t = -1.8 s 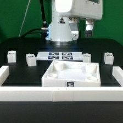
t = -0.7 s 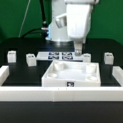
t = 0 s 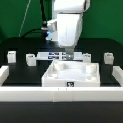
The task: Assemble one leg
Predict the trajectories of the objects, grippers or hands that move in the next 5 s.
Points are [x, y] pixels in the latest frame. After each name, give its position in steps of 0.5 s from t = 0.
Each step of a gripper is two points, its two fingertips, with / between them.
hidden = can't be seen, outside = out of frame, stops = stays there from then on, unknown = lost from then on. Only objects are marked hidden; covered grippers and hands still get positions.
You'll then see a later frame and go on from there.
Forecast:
white square tabletop: [73, 75] [73, 75] [73, 75] [73, 75] [73, 75] [72, 75] [72, 75] [75, 76] [79, 77] [87, 77] [92, 77]
gripper: [71, 58]/[74, 51] [76, 64]/[77, 56] [75, 64]/[77, 57] [78, 68]/[79, 60] [75, 71]/[77, 65] [76, 69]/[76, 67] [76, 68]/[76, 68] [76, 69]/[75, 69] [76, 70]/[76, 69] [89, 70]/[88, 70] [90, 71]/[89, 70]

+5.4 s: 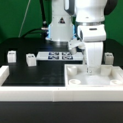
gripper: [90, 72]/[89, 69] [91, 74]/[88, 67] [93, 68]/[90, 62] [94, 58]/[92, 53] [89, 57]/[98, 53] [95, 56]/[111, 53] [101, 54]/[119, 53] [102, 54]/[120, 53] [102, 52]/[119, 51] [99, 52]/[116, 52] [102, 55]/[119, 55]

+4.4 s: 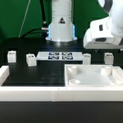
white table leg with tags: [109, 58] [109, 58] [109, 58] [109, 58] [110, 58] [110, 53] [113, 43] [115, 43] [112, 39] [111, 45] [110, 52]
gripper: [100, 52]/[117, 51] [101, 54]/[118, 54] [101, 57]/[117, 57] [103, 57]/[115, 58] [105, 58]/[112, 58] [106, 48]/[113, 48] [109, 43]/[116, 43] [111, 44]/[118, 44] [106, 37]/[115, 36] [103, 40]/[112, 39] [98, 50]/[108, 48]

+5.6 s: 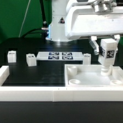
white table leg with tags: [108, 55] [113, 60] [115, 65] [117, 69] [117, 71] stops
gripper: [103, 53]/[113, 52] [106, 58]/[116, 57] [111, 64]/[120, 63] [111, 67]/[121, 66] [111, 70]/[121, 69] [105, 71]/outside [106, 68]/outside [106, 63]/outside [108, 64]/outside [107, 66]/outside [113, 65]/[122, 63]

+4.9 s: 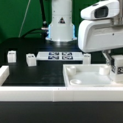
gripper: [113, 65]/outside [112, 64]/outside [114, 64]/outside [112, 64]/outside [107, 66]/outside [108, 68]/outside [113, 68]/outside [114, 68]/outside [113, 67]/outside [116, 66]/outside [118, 66]/[122, 69]

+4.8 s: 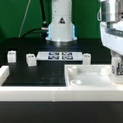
gripper: [117, 66]/[122, 69] [115, 65]/outside [110, 66]/outside [108, 66]/outside [108, 68]/outside [113, 68]/outside [114, 67]/outside [119, 67]/outside [120, 67]/[122, 71] [117, 64]/outside [110, 64]/outside

